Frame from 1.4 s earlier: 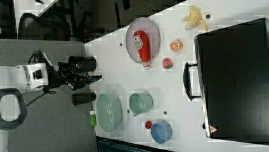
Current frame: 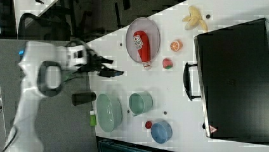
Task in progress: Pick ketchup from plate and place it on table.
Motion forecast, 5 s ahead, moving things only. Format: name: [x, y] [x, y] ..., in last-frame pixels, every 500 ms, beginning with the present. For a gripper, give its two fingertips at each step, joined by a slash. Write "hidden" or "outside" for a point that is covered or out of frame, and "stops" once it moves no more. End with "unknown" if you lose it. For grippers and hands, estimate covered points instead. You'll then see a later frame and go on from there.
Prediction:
red ketchup bottle: [142, 47] [142, 47] [142, 47] [142, 45] [142, 43] [132, 47] [118, 52] [104, 58] [119, 70] [150, 87] [163, 93]
black robot gripper: [124, 73]/[113, 62] [138, 61]/[130, 59] [147, 52]/[141, 51] [148, 49]/[142, 49] [149, 47]/[143, 48] [141, 51]/[134, 52] [127, 58]/[119, 59] [114, 65]/[105, 66] [128, 78]/[120, 78] [157, 95]/[151, 93] [166, 98]/[160, 96]

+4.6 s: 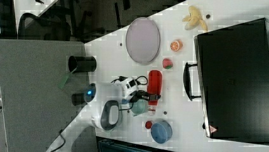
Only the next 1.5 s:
red ketchup bottle: [154, 89] [163, 93] stops
black robot gripper: [161, 97]/[154, 95] [162, 98]/[155, 95] [129, 94]/[119, 86] [105, 91]/[92, 80]

